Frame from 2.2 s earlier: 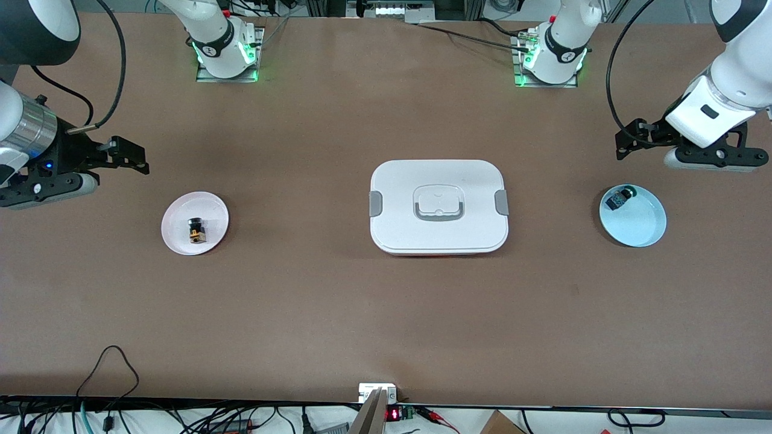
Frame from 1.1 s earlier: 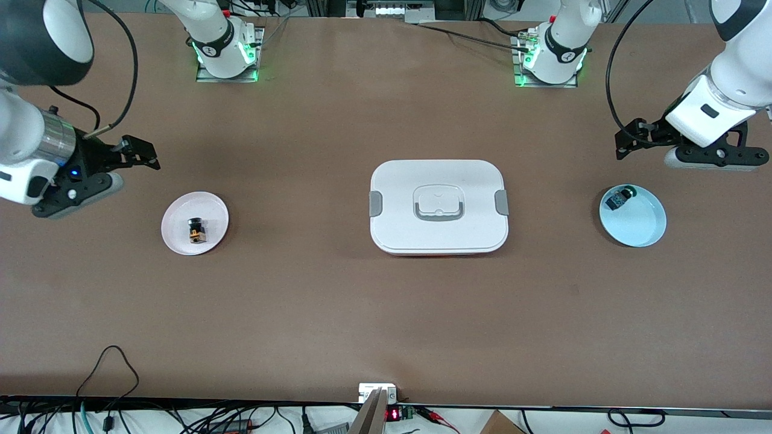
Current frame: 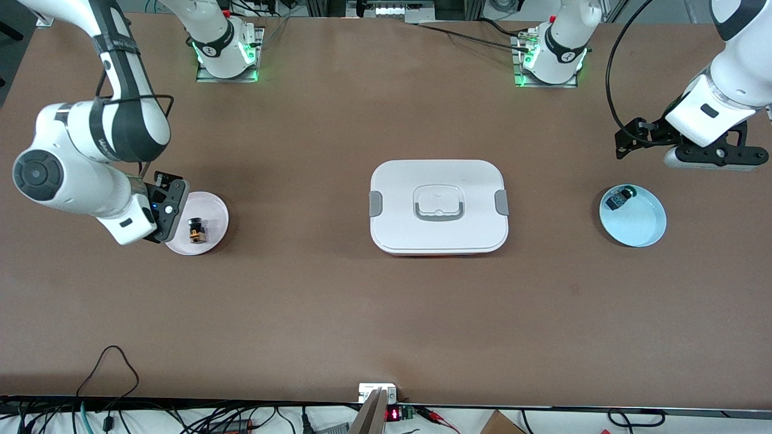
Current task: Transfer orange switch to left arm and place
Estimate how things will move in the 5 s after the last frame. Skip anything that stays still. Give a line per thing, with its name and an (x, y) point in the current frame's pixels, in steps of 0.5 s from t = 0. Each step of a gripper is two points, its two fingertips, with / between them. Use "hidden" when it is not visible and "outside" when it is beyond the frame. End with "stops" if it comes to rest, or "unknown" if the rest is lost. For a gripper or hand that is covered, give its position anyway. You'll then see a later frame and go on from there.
orange and black switch: (197, 229) (197, 229) (197, 229) (197, 229) (197, 229) (197, 229) (197, 229) (197, 229) (198, 228) (209, 224) (254, 215)
robot's right gripper: (171, 230)/(183, 195) (182, 249)/(182, 215) (193, 250)/(187, 220) (195, 247)/(188, 218) (192, 247)/(186, 218) (194, 246)/(189, 217) (196, 244)/(191, 215) (197, 240)/(194, 218) (198, 241)/(195, 219) (206, 235)/(203, 211) (255, 228)/(252, 202)

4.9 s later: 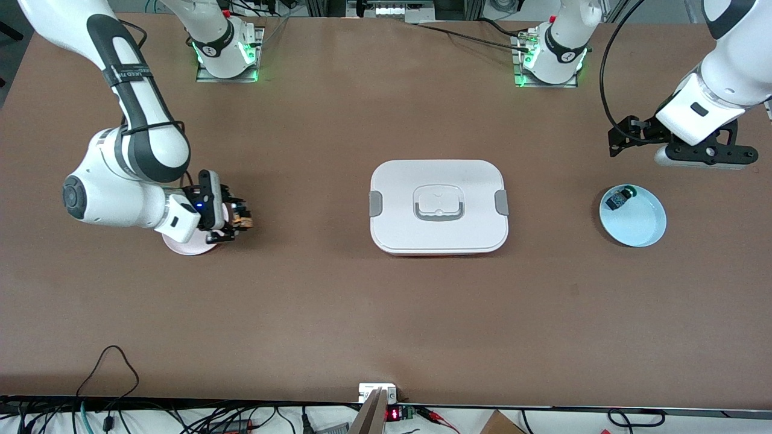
orange and black switch: (241, 217) (297, 208) (349, 203) (399, 210) (408, 214) (415, 217) (415, 217) (415, 217) (415, 218) (427, 213) (443, 205)
robot's left gripper: (612, 153)/(659, 156) (586, 140)/(625, 146) (561, 139)/(581, 143) (496, 159)/(500, 158) (471, 192)/(465, 182) (453, 219)/(441, 209) (428, 220)/(418, 213) (413, 214)/(408, 211) (412, 215)/(408, 212) (412, 215)/(408, 213) (418, 209)/(418, 209)
robot's right gripper: (241, 229)/(238, 204) (298, 221)/(298, 193) (349, 215)/(350, 183) (399, 221)/(404, 187) (412, 225)/(417, 190) (414, 228)/(420, 194) (414, 229)/(420, 194) (414, 229)/(419, 195) (414, 230)/(419, 196) (401, 242)/(410, 196) (348, 250)/(349, 202)

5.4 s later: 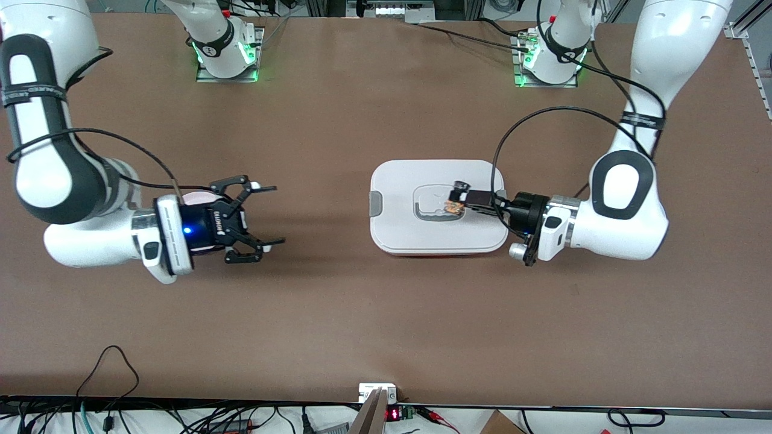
orange and black switch: (456, 199) hidden hidden hidden hidden (628, 221) stops
robot's left gripper: (450, 195)/(454, 199) (509, 187)/(517, 194) (579, 197)/(588, 207) (617, 209)/(623, 220) (635, 214)/(639, 226) (628, 213)/(631, 224) (625, 215)/(628, 226) (627, 205)/(635, 233) (655, 190)/(666, 225) (642, 178)/(670, 210) (628, 184)/(669, 207)
robot's right gripper: (286, 237)/(278, 189) (234, 221)/(223, 175) (180, 198)/(184, 149) (129, 200)/(149, 157) (112, 185)/(144, 147) (96, 203)/(136, 168) (107, 191)/(148, 169) (114, 173)/(159, 161) (107, 171)/(152, 161) stops

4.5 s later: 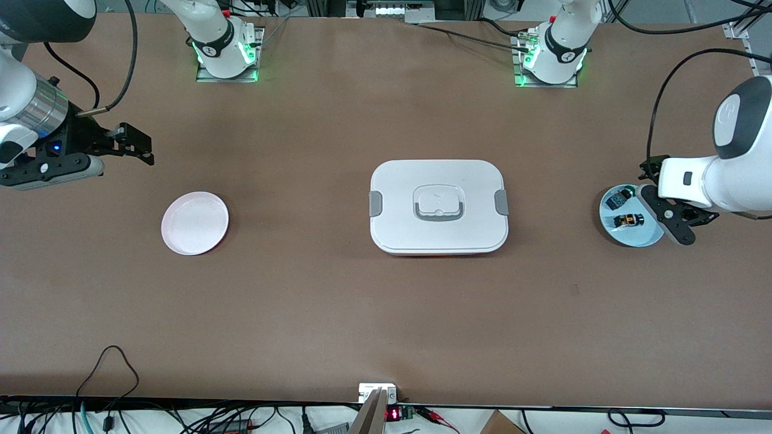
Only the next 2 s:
robot's left gripper: (642, 178)/(670, 210) (628, 184)/(669, 207) (613, 188)/(662, 191) (632, 172)/(680, 174) (629, 164)/(675, 164)

